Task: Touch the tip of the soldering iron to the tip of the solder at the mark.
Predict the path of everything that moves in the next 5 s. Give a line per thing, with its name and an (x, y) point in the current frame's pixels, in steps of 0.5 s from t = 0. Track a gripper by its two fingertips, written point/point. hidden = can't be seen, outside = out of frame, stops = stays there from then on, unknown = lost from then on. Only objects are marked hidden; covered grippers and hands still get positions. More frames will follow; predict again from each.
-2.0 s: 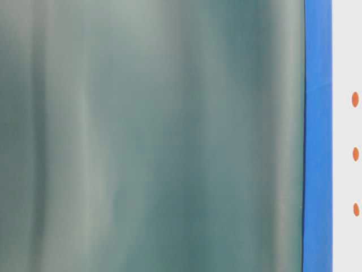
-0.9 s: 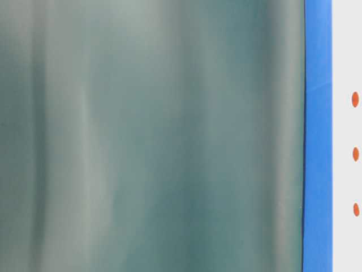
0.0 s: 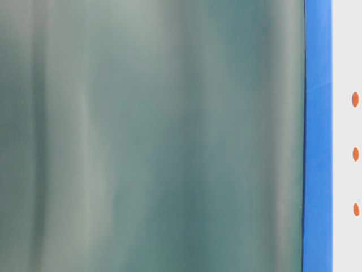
red-handled soldering iron: hidden hidden hidden hidden (338, 16) (327, 24) (308, 36) (297, 43) (296, 44) (295, 48) (305, 73)
yellow solder wire: hidden hidden hidden hidden (324, 244) (318, 240) (308, 233) (316, 240) (346, 257) (356, 251) (361, 249)
right gripper: outside outside outside outside outside outside outside (310, 26)/(306, 25) (309, 26)/(305, 26) (308, 30)/(304, 30) (318, 56)/(314, 55)

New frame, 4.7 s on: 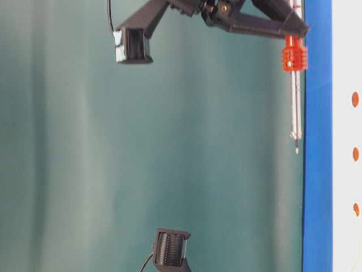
red-handled soldering iron: (294, 49) (313, 89) (330, 113) (335, 113) (335, 113) (335, 114) (335, 114) (335, 114) (335, 114) (335, 114) (327, 104)
yellow solder wire: (360, 249) (361, 249) (361, 249) (361, 249) (361, 249) (361, 249) (361, 248) (361, 244) (361, 245) (347, 249) (305, 258)
right gripper: (308, 32)/(304, 31) (324, 71)/(320, 71) (340, 96)/(336, 96) (346, 96)/(342, 96) (346, 96)/(341, 96) (346, 97)/(342, 97) (347, 97)/(342, 97) (347, 97)/(342, 97) (347, 97)/(342, 97) (347, 97)/(342, 97) (338, 86)/(334, 86)

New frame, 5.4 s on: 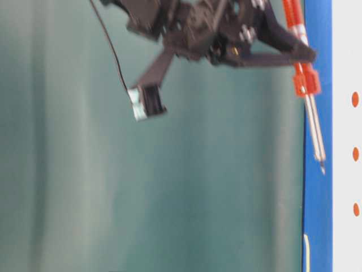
red-handled soldering iron: (305, 73) (302, 47) (303, 48) (305, 48) (322, 47) (336, 53) (340, 55) stops
yellow solder wire: (308, 258) (314, 251) (325, 230) (340, 221) (343, 220) stops
left gripper: outside outside (337, 225)/(334, 219) (348, 220)/(345, 214) (352, 219)/(348, 212) stops
right gripper: (316, 57)/(311, 57) (314, 28)/(309, 28) (315, 30)/(310, 30) (317, 30)/(312, 30) (334, 28)/(329, 28) (349, 34)/(344, 34) (353, 35)/(348, 35) stops

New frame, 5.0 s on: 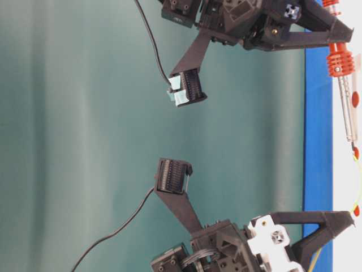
red-handled soldering iron: (339, 55) (339, 55) (326, 50) (311, 44) (295, 5) (298, 3) (302, 3) (308, 3) (318, 4) (332, 5) (341, 5)
yellow solder wire: (344, 222) (332, 227) (304, 234) (273, 241) (274, 235) (277, 210) (315, 184) (330, 183) (337, 187) stops
left gripper: (354, 220)/(350, 214) (342, 226)/(339, 220) (306, 247)/(302, 242) (265, 271)/(261, 268) (269, 260)/(265, 256) (285, 208)/(280, 202) (340, 158)/(335, 152) (355, 156)/(349, 151) (361, 164)/(357, 158) stops
right gripper: (352, 36)/(347, 36) (352, 36)/(347, 36) (339, 31)/(334, 31) (322, 26)/(318, 26) outside outside outside outside outside outside outside

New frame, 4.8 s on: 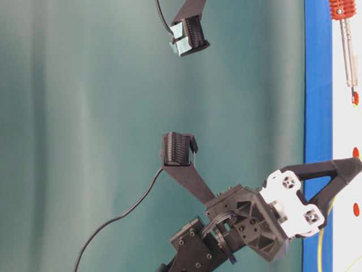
red-handled soldering iron: (341, 5) (341, 5) (341, 5) (341, 5) (341, 5) (341, 6) (340, 6) (340, 6) (332, 7) (292, 5) (269, 3)
yellow solder wire: (338, 188) (339, 188) (340, 188) (340, 188) (341, 189) (341, 189) (341, 189) (303, 213) (283, 228) (278, 233) (280, 236)
left gripper: (361, 165)/(359, 159) (361, 163)/(360, 158) (361, 164)/(361, 158) (361, 164)/(361, 159) (361, 165)/(361, 159) (361, 165)/(361, 159) (361, 166)/(361, 160) (308, 216)/(305, 211) (279, 253)/(274, 248) (273, 266)/(268, 261) outside

